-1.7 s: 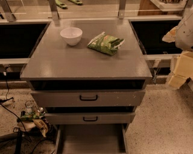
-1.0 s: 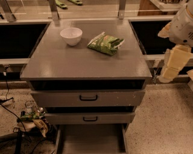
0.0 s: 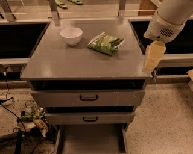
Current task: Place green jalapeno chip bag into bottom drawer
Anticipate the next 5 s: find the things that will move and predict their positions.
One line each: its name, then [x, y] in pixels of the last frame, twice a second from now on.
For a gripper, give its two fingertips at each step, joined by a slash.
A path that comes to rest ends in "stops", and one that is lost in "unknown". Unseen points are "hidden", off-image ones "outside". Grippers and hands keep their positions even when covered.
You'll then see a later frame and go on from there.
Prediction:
robot gripper: [147, 71]/[147, 64] [141, 62]/[140, 56] [131, 55]/[131, 49] [123, 51]/[123, 44] [122, 51]/[122, 44] [121, 50]/[122, 44] [117, 49]/[117, 42] [112, 48]/[112, 41] [111, 51]/[112, 43] [111, 51]/[112, 43] [111, 49]/[112, 43]

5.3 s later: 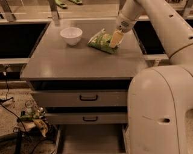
green jalapeno chip bag: [105, 42] [104, 42] [104, 42] [108, 39] [113, 42] [118, 46] [121, 50] [120, 51] [117, 58] [116, 69] [115, 78]
robot gripper: [111, 48]/[112, 43] [112, 44]/[112, 43] [112, 42]/[112, 41] [119, 38]/[118, 36] [126, 40]/[125, 38] [133, 44]/[132, 41] [135, 48]/[134, 45] [135, 49]/[133, 46] [132, 57]/[131, 54] [132, 68]/[130, 64] [130, 76]/[129, 72]

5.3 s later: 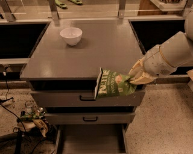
green jalapeno chip bag: [115, 84] [113, 89] [112, 100] [111, 112] [109, 116] [106, 120] [106, 123] [105, 123] [103, 127] [101, 132] [101, 135]
robot gripper: [129, 82]/[128, 78] [128, 87]/[127, 84] [127, 99]/[126, 95] [126, 110]/[125, 106] [123, 114]/[122, 110] [120, 118]/[119, 114] [119, 121]/[118, 118] [119, 122]/[117, 118] [116, 126]/[115, 123] [112, 131]/[112, 128] [111, 134]/[111, 131]

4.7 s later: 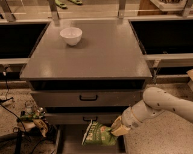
green jalapeno chip bag: [100, 134] [101, 136] [102, 137] [103, 138] [103, 138] [102, 138] [101, 139] [102, 139] [103, 140] [103, 141] [103, 143]
robot gripper: [111, 133]/[111, 130] [111, 135]/[110, 132] [111, 136]/[110, 134] [110, 138]/[110, 135] [109, 138]/[109, 135] [108, 138]/[108, 136] [106, 138]/[106, 136] [106, 140]/[106, 138] [107, 141]/[107, 139] [107, 142]/[107, 140] [107, 143]/[107, 141]

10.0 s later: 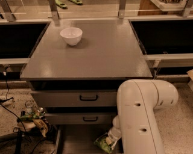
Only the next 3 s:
robot gripper: [107, 143]/[107, 140] [107, 141]/[106, 139] [106, 142]/[106, 140] [106, 142]/[106, 140] [105, 143]/[107, 139] [102, 145]/[109, 138] [99, 147]/[111, 137]

